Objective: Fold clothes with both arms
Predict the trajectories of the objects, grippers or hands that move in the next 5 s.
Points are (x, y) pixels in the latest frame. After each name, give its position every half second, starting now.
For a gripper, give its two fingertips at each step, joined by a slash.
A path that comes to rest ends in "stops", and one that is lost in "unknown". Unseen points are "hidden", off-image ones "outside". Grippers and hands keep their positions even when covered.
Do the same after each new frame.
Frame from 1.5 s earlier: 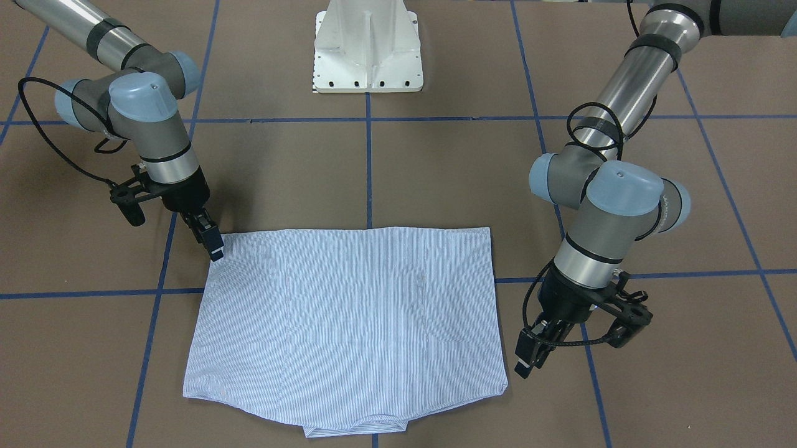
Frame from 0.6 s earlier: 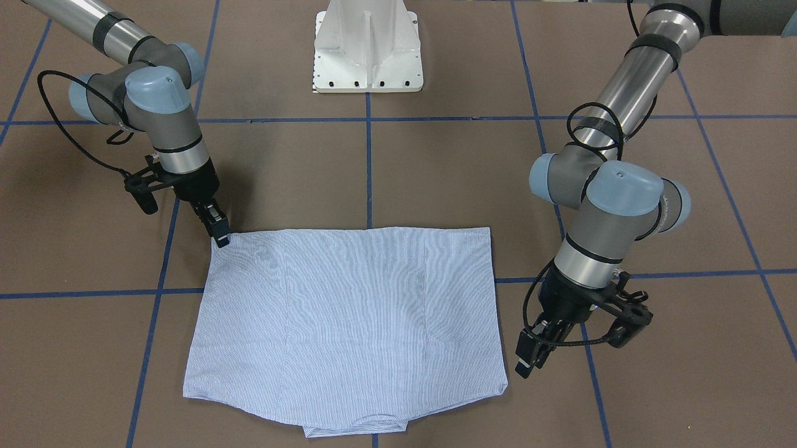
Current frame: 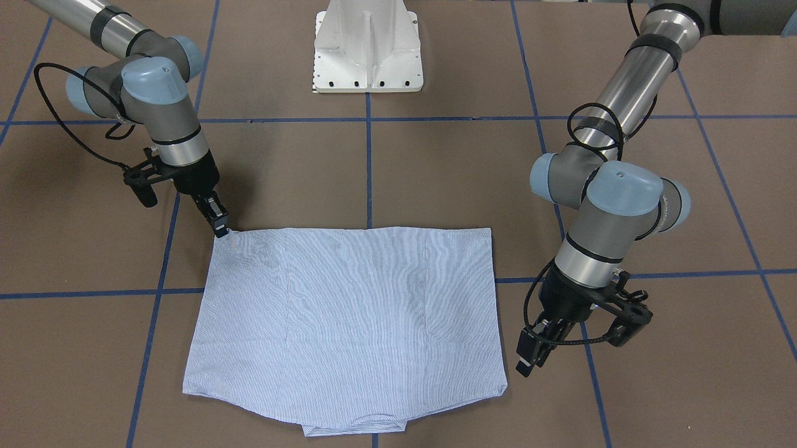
light blue striped shirt: (347, 322) (330, 273) (312, 223) (304, 200) (304, 200) (304, 200) (304, 200) (304, 200) (306, 202) (315, 208) (339, 228)
robot's left gripper: (536, 365)/(522, 374) (534, 363)/(521, 371) (518, 349)/(505, 356) (514, 312)/(500, 318) (510, 258)/(494, 264) (477, 213)/(462, 222) (465, 201)/(451, 210) (459, 201)/(445, 210) (451, 203)/(439, 212) (453, 218)/(453, 218) (493, 285)/(492, 285)
robot's right gripper: (222, 236)/(222, 235) (225, 174)/(224, 174) (252, 98)/(251, 98) (266, 62)/(260, 59) (255, 84)/(232, 71) (223, 167)/(201, 151) (211, 202)/(188, 186) stops

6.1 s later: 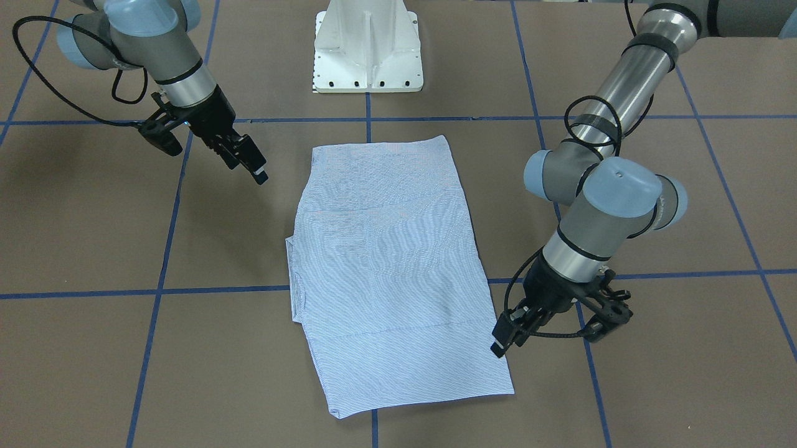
robot's left gripper: (514, 348)/(496, 357) (528, 308)/(509, 316) (529, 307)/(510, 315) (529, 307)/(509, 315) (529, 307)/(510, 315) (529, 306)/(509, 315) (528, 306)/(509, 315) (528, 306)/(509, 315) (527, 301)/(508, 311) (485, 233)/(470, 241) (463, 179)/(450, 186)
robot's right gripper: (262, 183)/(236, 169) (308, 159)/(285, 142) (322, 151)/(299, 134) (324, 164)/(305, 145) (331, 173)/(313, 153) (330, 174)/(312, 153) (329, 172)/(312, 153) (326, 167)/(320, 161) (325, 161)/(325, 160) (323, 152)/(322, 151) (324, 148)/(324, 147)

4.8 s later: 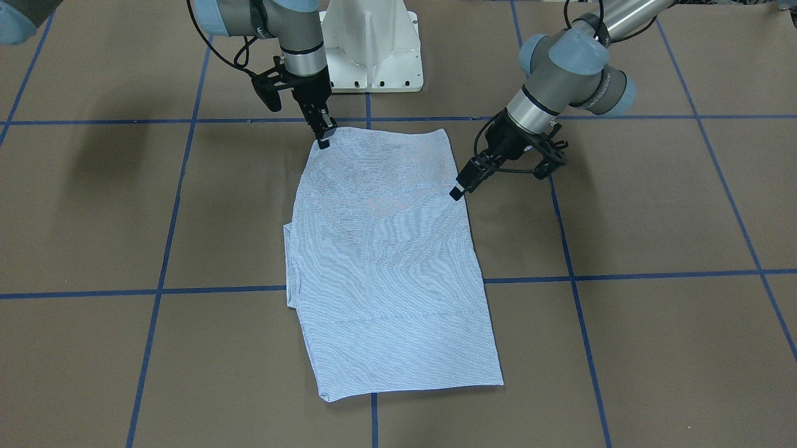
light blue striped shirt: (389, 265) (388, 264) (388, 263) (387, 263) (387, 263) (387, 261) (386, 255) (386, 259) (391, 280) (395, 297) (398, 306)
robot's left gripper: (466, 193)/(453, 199) (457, 158)/(446, 165) (454, 140)/(444, 147) (450, 133)/(440, 139) (447, 133)/(440, 138) (439, 129)/(439, 129) (440, 107)/(440, 107) (458, 154)/(458, 154) (471, 208)/(471, 208) (487, 266)/(487, 266) (497, 303)/(497, 303)
robot's right gripper: (324, 148)/(323, 147) (325, 147)/(324, 146) (327, 146)/(326, 145) (327, 144)/(326, 143) (326, 145)/(325, 144) (326, 144)/(325, 143) (321, 134)/(320, 133) (308, 171)/(307, 170) (315, 236)/(315, 234) (332, 290)/(331, 288) (335, 314)/(334, 313)

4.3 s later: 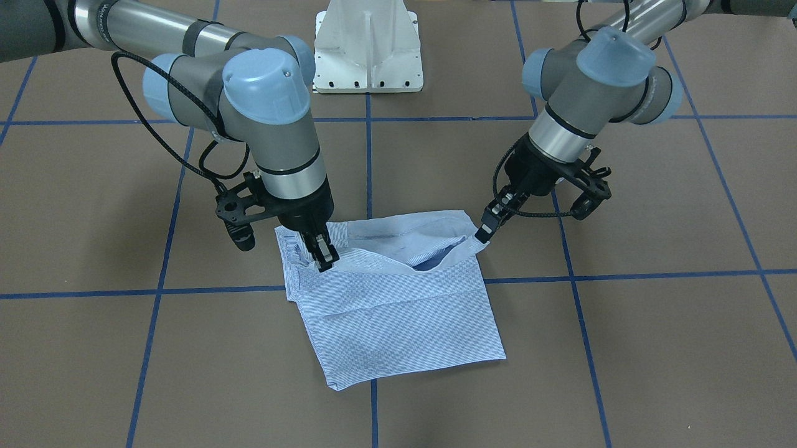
light blue striped shirt: (394, 292) (397, 302) (398, 309) stops
robot's left gripper: (481, 240)/(481, 240) (494, 295)/(494, 295) (493, 312)/(493, 312) (524, 342)/(517, 349) (555, 334)/(539, 346) (625, 315)/(602, 315) (738, 312)/(707, 305) outside outside outside outside
robot's right gripper: (325, 268)/(324, 267) (335, 310)/(334, 308) (338, 323)/(335, 320) (331, 356)/(315, 329) (300, 378)/(271, 335) (192, 372)/(157, 339) (37, 352)/outside outside outside outside outside

